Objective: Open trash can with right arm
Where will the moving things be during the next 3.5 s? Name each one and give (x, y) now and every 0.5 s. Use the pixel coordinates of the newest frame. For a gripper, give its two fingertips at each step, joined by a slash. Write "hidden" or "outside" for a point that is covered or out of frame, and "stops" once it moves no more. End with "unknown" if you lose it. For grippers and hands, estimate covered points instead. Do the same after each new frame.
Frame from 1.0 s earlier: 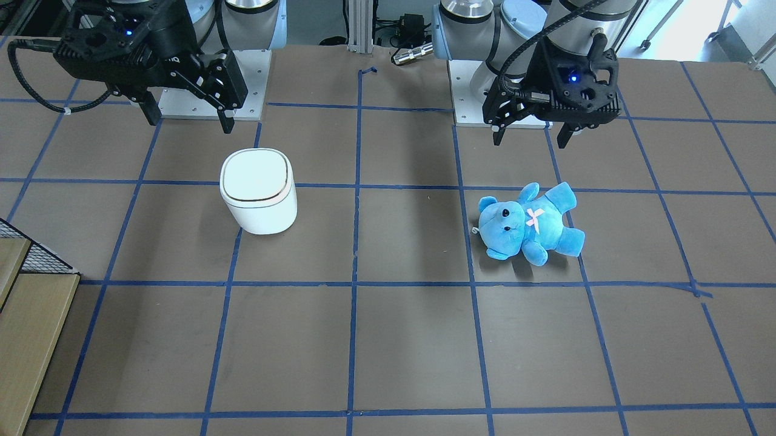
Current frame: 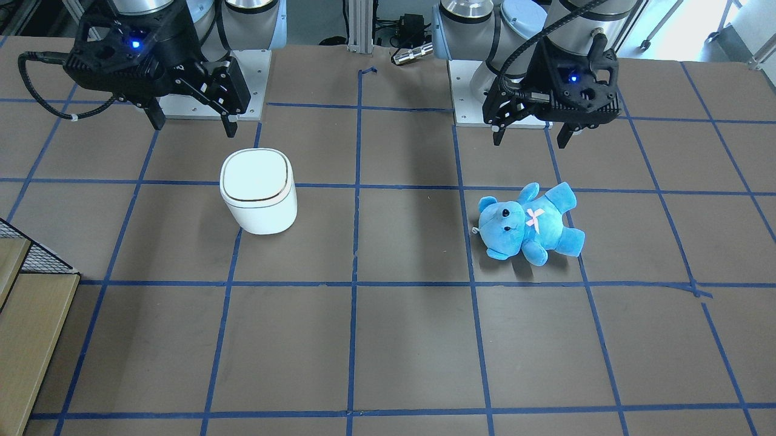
white trash can lid: (255, 173) (255, 173) (255, 173) (255, 174) (256, 174) (257, 173) (261, 166) (265, 160)
left gripper: (159, 130)/(232, 137) (168, 135)/(227, 140) (181, 142)/(227, 146) (205, 152)/(235, 155) (229, 163)/(243, 164) (240, 166)/(247, 167) (220, 150)/(242, 153) (200, 134)/(238, 140)

